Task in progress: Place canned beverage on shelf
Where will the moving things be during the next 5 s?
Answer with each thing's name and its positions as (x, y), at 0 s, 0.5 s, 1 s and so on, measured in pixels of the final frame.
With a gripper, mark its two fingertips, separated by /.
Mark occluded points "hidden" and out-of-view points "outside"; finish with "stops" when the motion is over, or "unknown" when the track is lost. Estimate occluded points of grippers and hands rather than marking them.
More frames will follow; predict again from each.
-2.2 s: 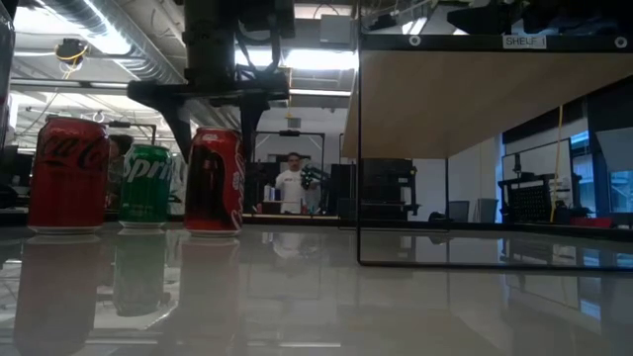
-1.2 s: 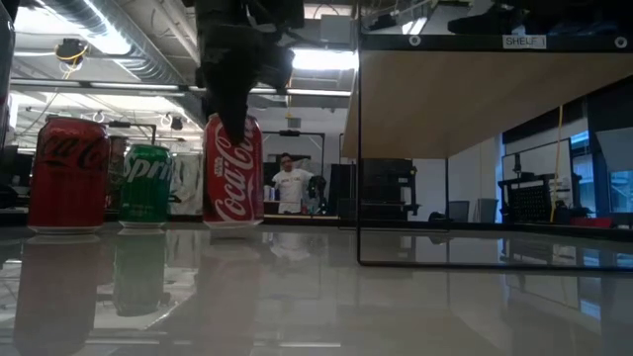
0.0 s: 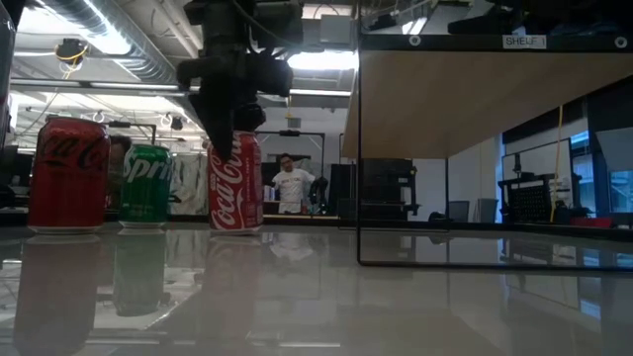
red Coca-Cola can with white lettering: (235, 182) (237, 183) (237, 184) (244, 186) (249, 187) (252, 188) stops
robot's left gripper: (242, 166)/(228, 159) (245, 167)/(229, 159) (245, 167)/(229, 160) (246, 166)/(232, 164) (245, 162)/(238, 168) (242, 144)/(235, 148) (239, 102)/(230, 89) (240, 135)/(237, 128) (239, 138)/(240, 135) (240, 158)/(244, 159) (258, 180)/(264, 178)

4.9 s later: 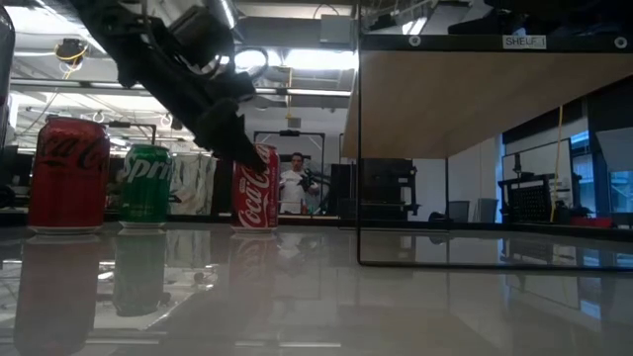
red Coca-Cola can with white lettering: (255, 188) (256, 188) (256, 188) (256, 188) (256, 188) (266, 174) (289, 105) (317, 74) (345, 56) (362, 44) hidden
robot's left gripper: (258, 174)/(265, 172) (259, 184)/(264, 183) (260, 183)/(265, 182) (263, 180)/(268, 178) (263, 180)/(268, 178) (266, 174)/(270, 171) (290, 107)/(296, 95) (320, 28)/(328, 7) (356, 33)/(364, 9) (378, 49)/(388, 26) (374, 79)/(385, 60)
robot's right gripper: (486, 2)/(451, 34) (486, 2)/(451, 35) (486, 2)/(451, 35) (486, 2)/(451, 35) (486, 2)/(451, 35) (486, 2)/(451, 35) (486, 1)/(451, 34) outside/(458, 23) outside/(457, 25) stops

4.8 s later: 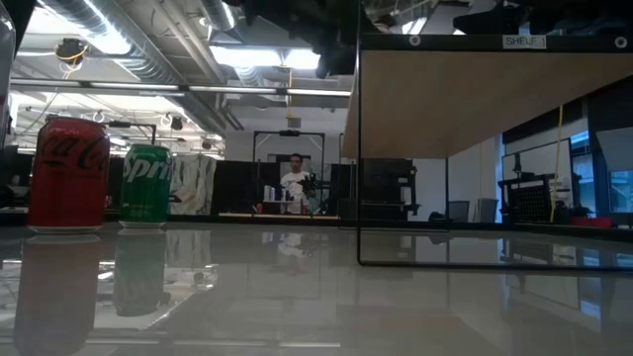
robot's left gripper: (379, 71)/(390, 51) (377, 88)/(389, 71) (376, 90)/(390, 70) (376, 90)/(390, 70) (376, 90)/(390, 70) (378, 89)/(392, 69) (378, 88)/(392, 68) (383, 82)/(396, 61) (377, 87)/(395, 66) (373, 80)/(391, 59) (357, 63)/(372, 38)

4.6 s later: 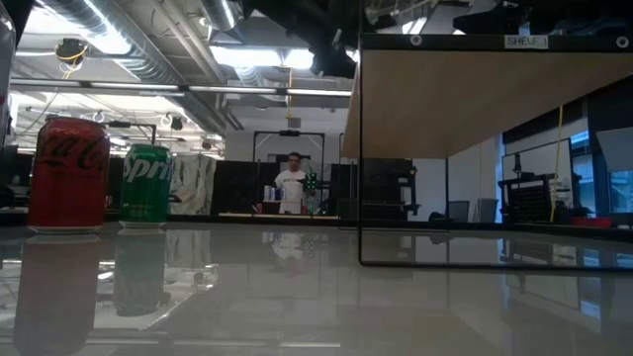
robot's left gripper: (371, 77)/(389, 55) (351, 56)/(365, 30) outside outside outside outside outside outside outside outside outside

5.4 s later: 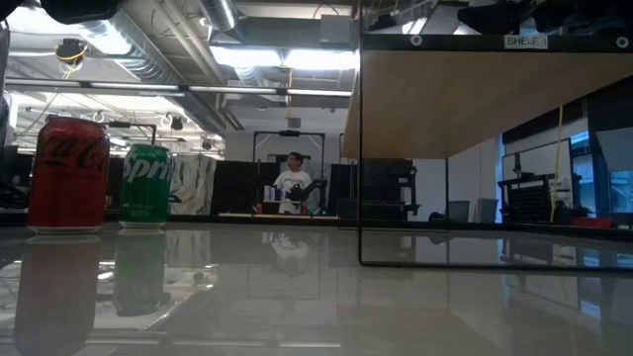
silver Diet Coke can: (2, 104) (2, 104) (4, 131) (55, 138) (154, 155) (190, 165) (179, 169) stops
robot's left gripper: outside outside outside (10, 103)/(86, 74) (152, 140)/(189, 117) (195, 152)/(191, 128) (197, 155)/(158, 137) (199, 156)/(152, 137) (205, 156)/(157, 137) stops

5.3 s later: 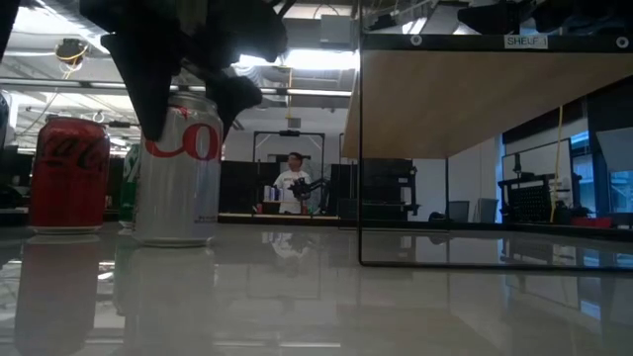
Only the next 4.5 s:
silver Diet Coke can: (177, 170) (182, 171) (183, 171) (183, 171) (183, 171) (183, 171) (183, 171) (184, 171) (189, 170) (192, 170)
robot's left gripper: (209, 160)/(155, 139) (218, 159)/(165, 141) (217, 139)/(162, 114) (208, 113)/(184, 76) (223, 71)/(238, 16) (173, 67)/(231, 34) (175, 96)/(234, 67) (167, 134)/(225, 109) (161, 145)/(216, 120) (179, 144)/(234, 120)

